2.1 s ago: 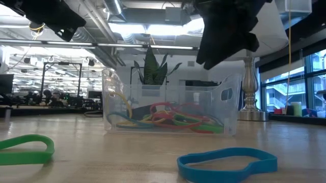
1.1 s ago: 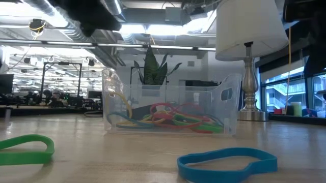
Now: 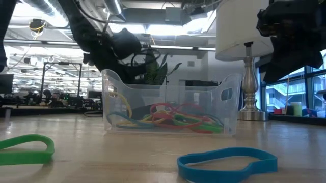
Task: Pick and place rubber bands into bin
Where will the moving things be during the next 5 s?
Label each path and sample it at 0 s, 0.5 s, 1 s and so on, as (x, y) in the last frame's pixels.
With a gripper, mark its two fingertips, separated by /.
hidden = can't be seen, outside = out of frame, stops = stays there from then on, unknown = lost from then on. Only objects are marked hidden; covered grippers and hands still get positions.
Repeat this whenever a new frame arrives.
yellow rubber band: hidden hidden hidden (156, 82) (185, 58) (189, 76) (175, 101) (172, 112) (168, 120) stops
robot's left gripper: (143, 109)/(146, 110) (142, 121)/(144, 122) (144, 103)/(145, 103) (153, 58)/(153, 58) (172, 1)/(172, 1) (180, 47)/(180, 47) (169, 85)/(169, 85) (167, 87)/(174, 83) (166, 78)/(174, 72) (160, 40)/(160, 40) (120, 40)/(120, 40)
robot's right gripper: (265, 84)/(266, 84) (258, 85)/(259, 85) (259, 89)/(259, 89) (277, 111)/(277, 111) (284, 100)/(284, 100) (294, 100)/(293, 101) (294, 100)/(294, 101) (295, 101)/(294, 101) (295, 101)/(294, 101) (283, 91)/(283, 92) (283, 84)/(283, 84)

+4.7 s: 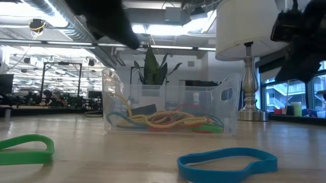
green rubber band: hidden hidden hidden hidden hidden hidden (167, 93) (170, 101) (172, 109) stops
robot's left gripper: (140, 48)/(140, 47) (109, 39)/(109, 39) (105, 44)/(105, 44) (101, 38)/(101, 38) (94, 43)/(94, 43) (89, 40)/(89, 40) (87, 43)/(87, 43) (85, 45)/(85, 45) (85, 44)/(85, 44) (84, 30)/(84, 30) (77, 27)/(77, 27)
robot's right gripper: (277, 81)/(277, 81) (313, 96)/(313, 96) outside outside outside (275, 60)/(275, 60) (171, 65)/(171, 65) (174, 91)/(177, 92) (184, 63)/(189, 65) (256, 53)/(256, 53) (298, 75)/(297, 76)

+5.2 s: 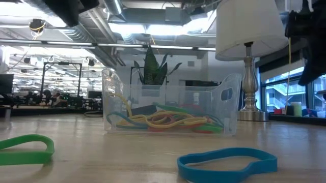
blue rubber band: hidden hidden hidden hidden hidden hidden hidden hidden (143, 96) (138, 105) (132, 117)
robot's left gripper: (74, 27)/(74, 27) (32, 91)/(27, 89) outside outside outside outside (113, 18)/(113, 18) (172, 36)/(172, 35) (141, 87)/(141, 87) (132, 101)/(133, 101) (133, 87)/(136, 86)
robot's right gripper: (302, 85)/(302, 85) (311, 94)/(311, 94) (310, 92)/(310, 92) (309, 90)/(309, 90) (308, 88)/(307, 89) (307, 87)/(306, 87) (306, 85)/(306, 86) (305, 84)/(305, 84) (305, 83)/(304, 84) (305, 83)/(305, 84) (302, 82)/(301, 83)

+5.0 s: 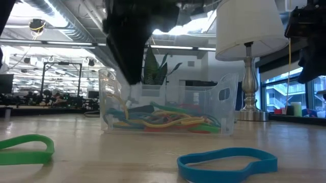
robot's left gripper: (133, 87)/(136, 86) (149, 55)/(149, 55) (129, 59)/(129, 59) (103, 66)/(103, 66) (100, 67)/(100, 67) (98, 67)/(98, 67) (98, 67)/(98, 67) (99, 66)/(99, 66) stops
robot's right gripper: (302, 82)/(301, 83) (264, 66)/(264, 66) (233, 61)/(233, 61) (191, 85)/(192, 85) (189, 105)/(198, 105) (194, 120)/(205, 118) (202, 127)/(202, 127) (207, 113)/(207, 113) (210, 114)/(213, 113) (203, 119)/(214, 117) (204, 126)/(215, 126)

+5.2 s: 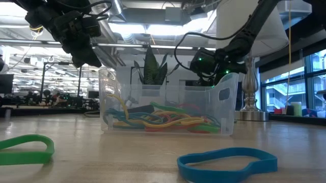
yellow rubber band: hidden hidden (199, 86) (191, 63) (167, 37) (172, 72) (160, 70) (152, 71) (148, 97) (145, 111) (146, 111)
robot's left gripper: (100, 65)/(100, 65) (100, 66)/(100, 66) (99, 66)/(99, 66) (99, 66)/(99, 66) (99, 67)/(99, 67) (98, 67)/(98, 67) (98, 67)/(98, 67) (98, 67)/(98, 67) (98, 67)/(98, 67) (98, 67)/(98, 67) (89, 60)/(89, 60)
robot's right gripper: (207, 127)/(214, 127) (212, 121)/(212, 121) (202, 81)/(202, 81) (194, 48)/(194, 48) (174, 21)/(174, 21) (172, 71)/(172, 71) (152, 59)/(152, 59) (144, 65)/(144, 65) (137, 92)/(139, 93) (140, 82)/(152, 87) (201, 52)/(207, 54)

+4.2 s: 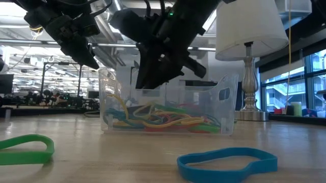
green rubber band: (21, 150) (21, 150) (21, 150) (21, 150) (21, 150) (21, 150) (24, 152) (23, 66) (76, 66) (143, 92) (184, 110)
robot's left gripper: (98, 67)/(98, 67) (97, 67)/(97, 67) (82, 48)/(82, 48) (64, 31)/(64, 31) (41, 55)/(33, 50) (37, 116)/(16, 117) (37, 154)/(23, 161) (23, 89)/(22, 89) outside (184, 60)/(184, 60) (186, 93)/(188, 93)
robot's right gripper: (137, 89)/(144, 92) (152, 64)/(164, 70) (240, 46)/(242, 47) outside outside outside outside outside outside outside outside

